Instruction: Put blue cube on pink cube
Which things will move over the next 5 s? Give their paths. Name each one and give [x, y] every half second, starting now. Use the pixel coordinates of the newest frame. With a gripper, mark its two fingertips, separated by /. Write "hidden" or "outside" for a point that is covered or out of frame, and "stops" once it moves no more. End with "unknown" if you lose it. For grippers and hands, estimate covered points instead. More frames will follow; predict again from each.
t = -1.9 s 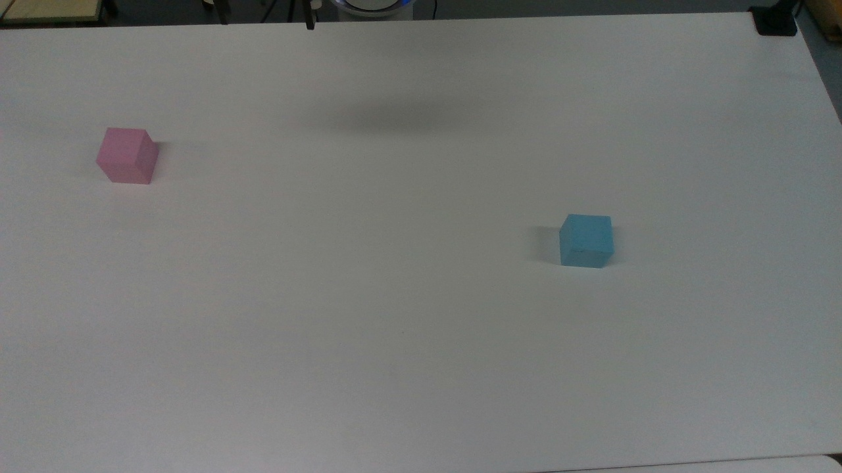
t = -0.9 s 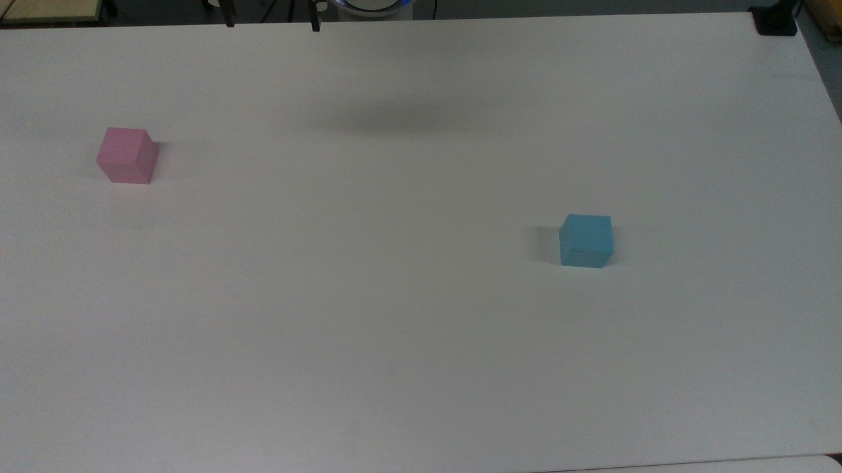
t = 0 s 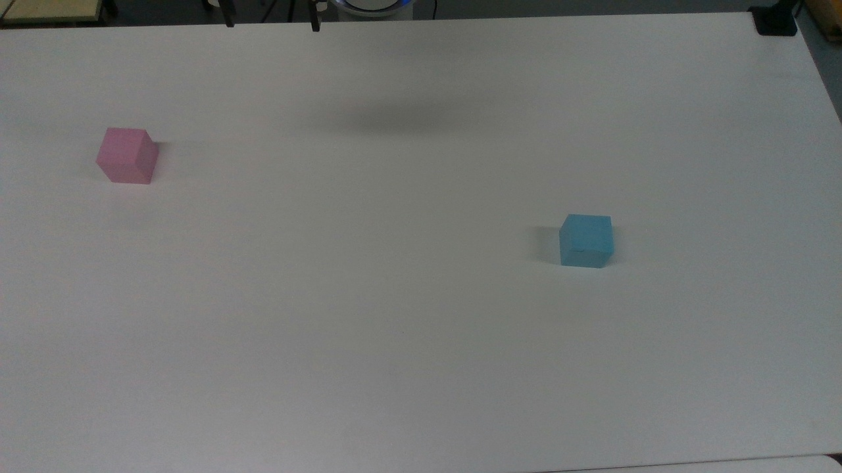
gripper: [237, 22]/[314, 27] [237, 23]/[315, 27] [239, 23]/[317, 27] [253, 29]/[330, 31] [277, 37]/[352, 38] [320, 42]/[392, 42] [429, 102]/[500, 102] [505, 144]/[574, 148] [533, 189]/[593, 201] [549, 210]/[610, 221] [566, 216]/[626, 228]

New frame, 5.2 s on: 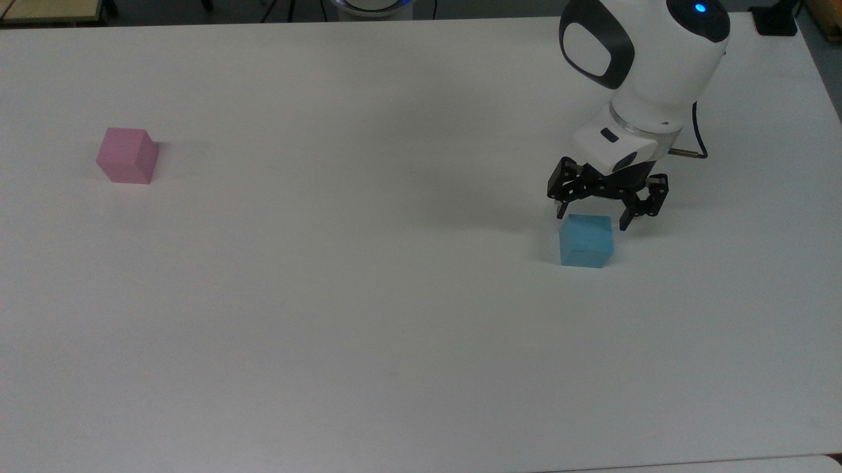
blue cube: [587, 240] [586, 240] [581, 240] [588, 236] [561, 208] [438, 159] [286, 86] [182, 43] [122, 55] [82, 84] [89, 111]
gripper: [564, 220]/[621, 231] [559, 224]/[616, 236] [557, 234]/[600, 242] [570, 232]/[607, 240] [551, 198]/[593, 208] [415, 142]/[462, 157] [256, 65]/[306, 79] [169, 27]/[221, 34] [81, 21]/[128, 26] [68, 77]/[109, 83] [74, 103]/[113, 108]

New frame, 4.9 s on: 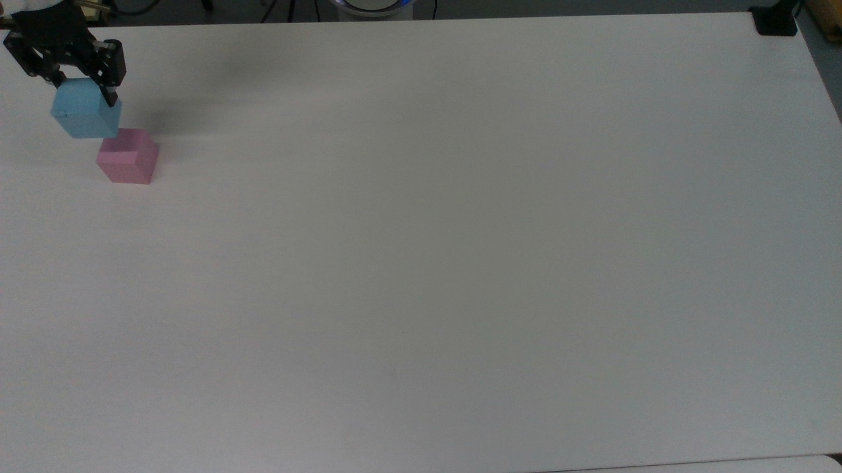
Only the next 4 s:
blue cube: [87, 108] [97, 123] [111, 131] stops
gripper: [71, 99]/[111, 105] [82, 115]/[120, 120] [96, 124]/[134, 129] [85, 119]/[143, 126] [75, 95]/[135, 103] outside outside [216, 11]/[292, 13] [219, 17]/[295, 18]

